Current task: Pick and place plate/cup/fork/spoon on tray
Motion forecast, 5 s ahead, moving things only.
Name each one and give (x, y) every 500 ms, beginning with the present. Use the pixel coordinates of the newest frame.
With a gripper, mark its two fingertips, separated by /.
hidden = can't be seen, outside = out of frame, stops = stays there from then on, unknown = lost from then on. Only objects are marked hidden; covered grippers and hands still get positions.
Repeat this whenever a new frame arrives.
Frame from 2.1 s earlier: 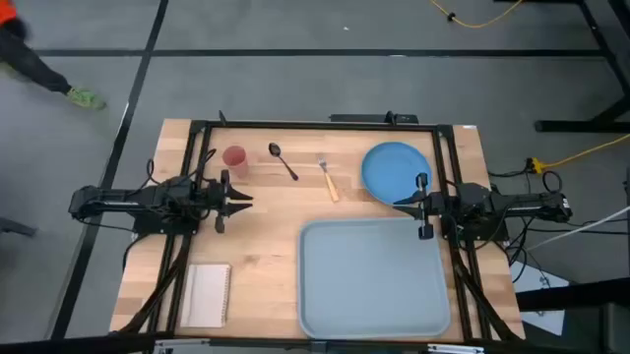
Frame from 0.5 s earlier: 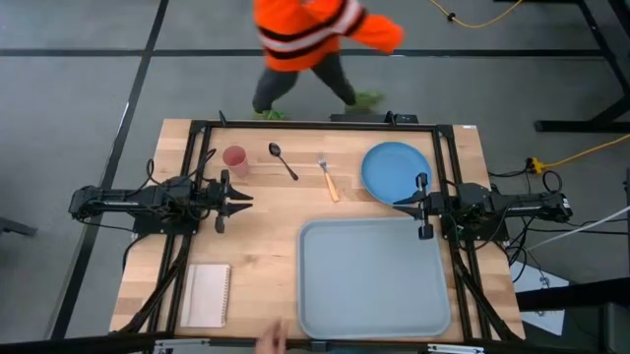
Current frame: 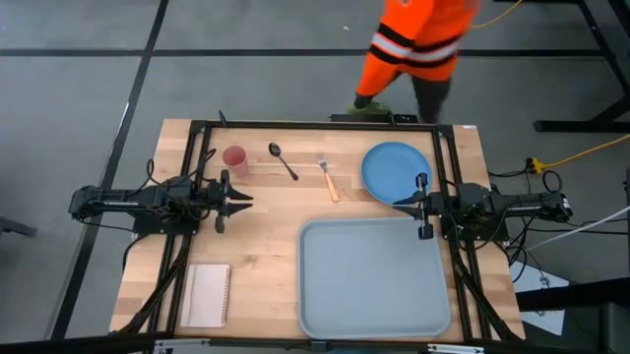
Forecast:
robot's left gripper: (254, 200)/(253, 205) (254, 200)/(253, 205) (246, 183)/(246, 189) (237, 147)/(240, 151) (252, 134)/(256, 138) (260, 131)/(264, 134) (261, 129)/(265, 132) (261, 129)/(265, 132) (242, 149)/(246, 152) (245, 156)/(249, 159) (242, 155)/(246, 158)
robot's right gripper: (393, 207)/(393, 204) (394, 206)/(394, 203) (417, 180)/(418, 177) (435, 156)/(437, 153) (428, 146)/(430, 145) (421, 150)/(423, 148) (423, 123)/(426, 120) (377, 133)/(379, 131) (382, 174)/(384, 173) (379, 178)/(380, 177) (365, 166)/(366, 164)

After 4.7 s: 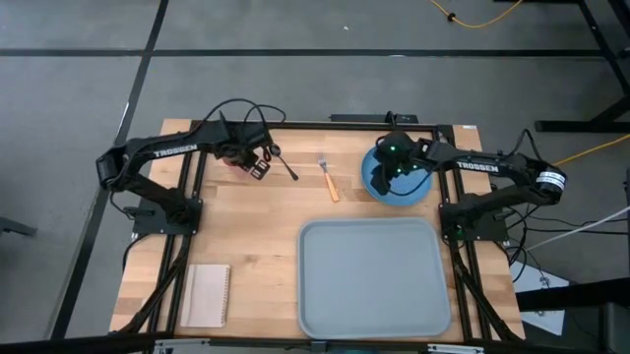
pink cup: (235, 161) (235, 161) (235, 161) (236, 162) (253, 154) (310, 167) (351, 233) (331, 236) hidden hidden hidden
robot's left gripper: (245, 158)/(249, 161) (242, 156)/(246, 159) (244, 160)/(249, 163) (244, 163)/(248, 166) (249, 161)/(249, 161) (308, 174)/(308, 174) (346, 241)/(346, 241) (331, 252)/(331, 252) (326, 250)/(326, 251) (326, 248)/(327, 250) (328, 241)/(328, 242)
robot's right gripper: (370, 173)/(371, 171) (371, 164)/(372, 161) (383, 165)/(383, 162) (384, 168)/(385, 165) (387, 182)/(386, 179) (418, 205)/(416, 202) (458, 219)/(454, 216) (465, 225)/(462, 222) (454, 224)/(451, 221) (453, 225)/(450, 222) (448, 222)/(445, 219)

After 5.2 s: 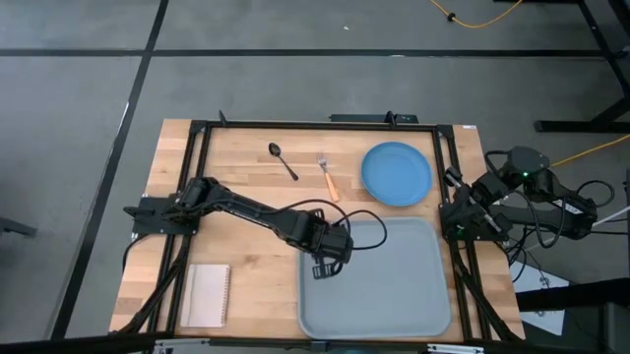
robot's left gripper: (327, 245)/(327, 246) (324, 249)/(324, 250) (322, 245)/(323, 250) (326, 240)/(327, 245) (303, 210)/(303, 215) (270, 179)/(271, 184) (274, 177)/(275, 181) stops
robot's right gripper: (447, 221)/(444, 218) (447, 221)/(444, 218) (447, 221)/(444, 218) (446, 222)/(443, 219) (445, 222)/(443, 220) (437, 214)/(435, 211) (389, 201)/(389, 198) (382, 194)/(383, 192) (371, 194)/(373, 193) (376, 203)/(377, 200) (382, 218)/(383, 215)

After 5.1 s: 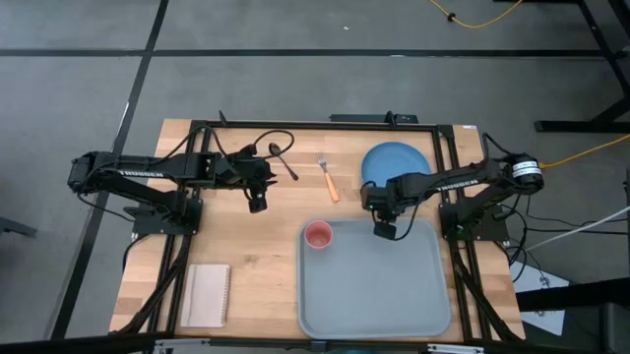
blue plate: (396, 173) (396, 173) (396, 173) (396, 173) (395, 171) (392, 165) (389, 160) (387, 174) (392, 214) (395, 247) (385, 259)
robot's right gripper: (382, 216)/(383, 213) (377, 206)/(379, 199) (371, 192)/(376, 187) (371, 194)/(375, 188) (370, 201)/(374, 195) (372, 195)/(373, 194) (372, 183)/(372, 183) (369, 202)/(369, 202) (378, 244)/(378, 244) (378, 278)/(378, 278) (374, 280)/(375, 278)

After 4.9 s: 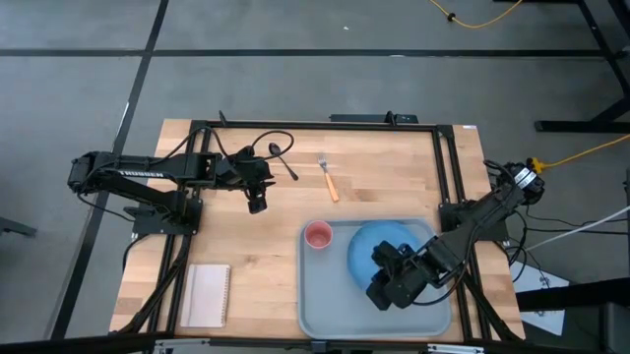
blue plate: (385, 258) (385, 265) (385, 265) (385, 265) (385, 265) (385, 265) (385, 265) (389, 271) (390, 272) (391, 274) (395, 278)
robot's left gripper: (275, 178)/(276, 182) (275, 178)/(276, 182) (274, 178)/(275, 182) (275, 181)/(276, 185) (277, 183)/(278, 188) (286, 196)/(287, 200) (289, 205)/(289, 210) (290, 200)/(290, 205) stops
robot's right gripper: (373, 280)/(375, 278) (374, 286)/(376, 283) (374, 285)/(376, 283) (360, 264)/(362, 261) (357, 241)/(358, 240) (355, 227)/(355, 227) (358, 228)/(358, 228) (360, 234)/(360, 234) (365, 241)/(365, 241) (366, 232)/(366, 232) (367, 235)/(367, 234)

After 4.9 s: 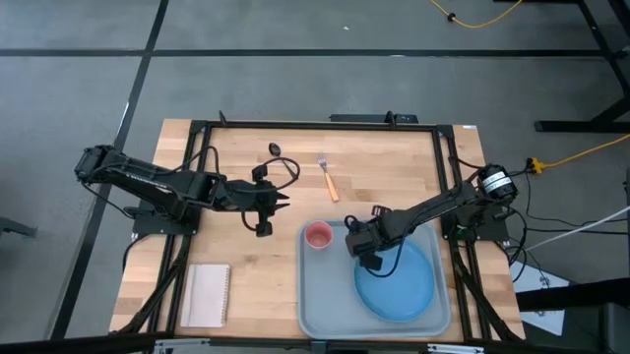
robot's right gripper: (369, 239)/(369, 238) (361, 230)/(361, 230) (365, 250)/(365, 250) (374, 254)/(374, 254) (392, 247)/(391, 247) (385, 237)/(385, 237) (381, 224)/(381, 224) (386, 214)/(386, 214) (393, 214)/(393, 214) stops

